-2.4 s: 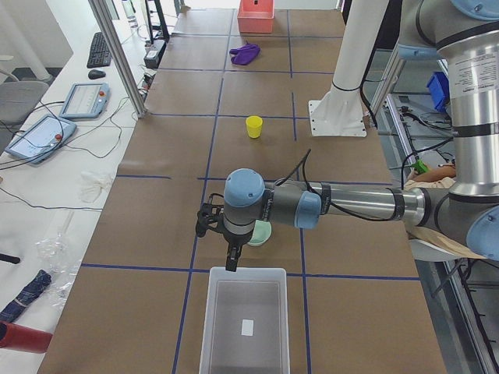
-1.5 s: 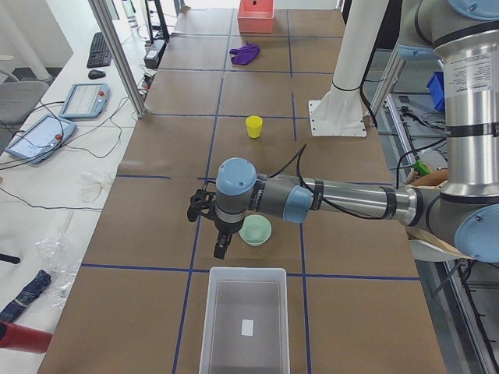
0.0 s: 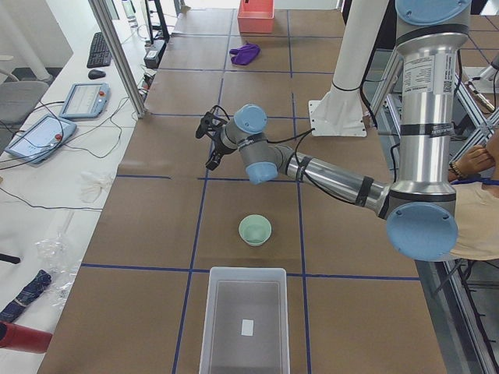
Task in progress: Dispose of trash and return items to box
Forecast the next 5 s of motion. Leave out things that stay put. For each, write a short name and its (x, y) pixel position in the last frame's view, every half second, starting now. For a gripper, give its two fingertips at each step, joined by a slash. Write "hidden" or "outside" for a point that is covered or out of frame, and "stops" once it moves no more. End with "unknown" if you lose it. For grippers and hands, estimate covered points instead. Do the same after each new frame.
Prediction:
yellow cup: (254, 126) (254, 126) (254, 126) (254, 127) (253, 127) (250, 120) (241, 134) (229, 166) (218, 197) (230, 242) (249, 274)
robot's left gripper: (208, 165)/(218, 145) (223, 143)/(227, 124) (238, 130)/(238, 113) (251, 132)/(250, 118) (254, 136)/(253, 127) (253, 128)/(253, 127) (237, 115)/(237, 115) (210, 125)/(210, 124) (197, 182)/(198, 182) (222, 252)/(223, 252) (248, 279)/(248, 279)

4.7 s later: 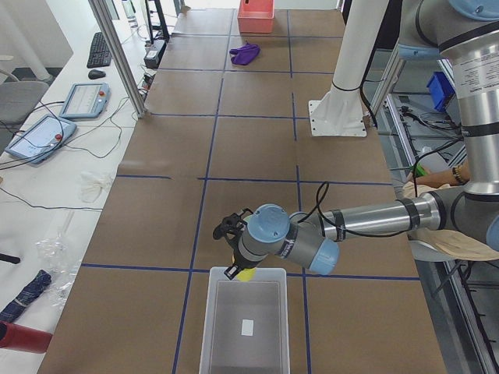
yellow cup: (245, 269) (252, 278) (260, 287) (263, 292) stops
purple cloth: (245, 54) (245, 54) (245, 54) (245, 54) (245, 54) (245, 54) (245, 54) (245, 54) (245, 54) (244, 45) (243, 29)
robot's left gripper: (236, 270)/(237, 269) (253, 291)/(254, 291) (256, 295)/(257, 295) (258, 293)/(262, 289) (252, 287)/(258, 280) (225, 264)/(242, 244) (214, 249)/(233, 230) (208, 244)/(228, 225) stops
robot's right gripper: (247, 5)/outside (247, 5)/outside (247, 5)/outside (248, 5)/outside (247, 5)/outside (249, 8)/(246, 3) (254, 29)/(251, 23) (255, 46)/(253, 39) (253, 53)/(250, 47) (250, 51)/(250, 50) (244, 32)/(243, 31)

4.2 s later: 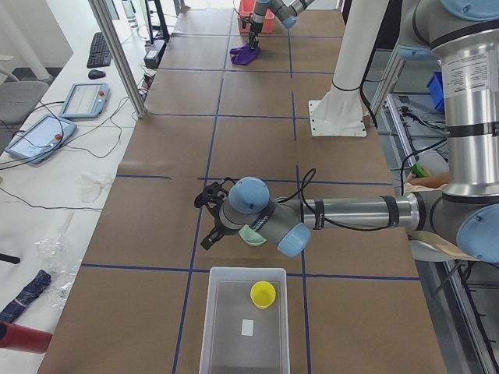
pale green bowl: (255, 230) (255, 230) (255, 230) (255, 230) (255, 230) (255, 230) (255, 230) (255, 230) (255, 230) (259, 220) (264, 208)
purple cloth: (245, 54) (244, 38) (243, 23) (242, 8) (248, 10) (254, 12) (260, 14) stops
robot's left gripper: (208, 243)/(228, 225) (209, 244)/(228, 225) (205, 235)/(224, 216) (201, 229)/(219, 209) (197, 223)/(215, 203) (207, 211)/(222, 191) (229, 221)/(239, 201) (239, 244)/(247, 225) (245, 246)/(251, 232) (251, 228)/(251, 227) (254, 219)/(255, 218)
robot's right gripper: (252, 54)/(250, 49) (247, 45)/(247, 45) (242, 19)/(242, 18) outside outside outside (248, 3)/outside stops

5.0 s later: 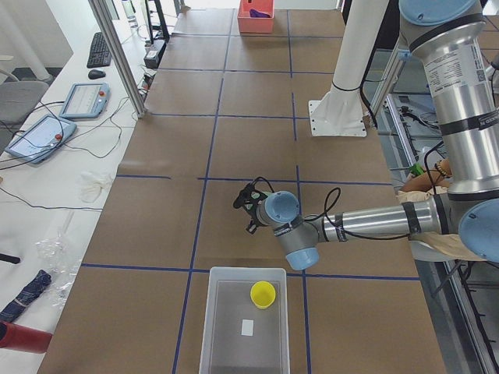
pale green bowl: (264, 207) hidden hidden hidden hidden (233, 326) (233, 324) (233, 321) stops
robot's left gripper: (254, 219)/(254, 219) (245, 243)/(246, 243) (239, 287)/(240, 287) (223, 309)/(223, 309) (219, 311)/(220, 311) (215, 312)/(220, 304) (200, 278)/(213, 262) (220, 268)/(231, 243) (237, 274)/(243, 246) (239, 278)/(245, 249) (239, 279)/(245, 250)
robot's right gripper: (250, 4)/outside (250, 4)/outside (251, 5)/outside (251, 5)/outside (251, 5)/outside (251, 5)/outside (251, 5)/outside (251, 5)/outside (254, 6)/outside (256, 9)/(254, 2) (258, 11)/(256, 5)

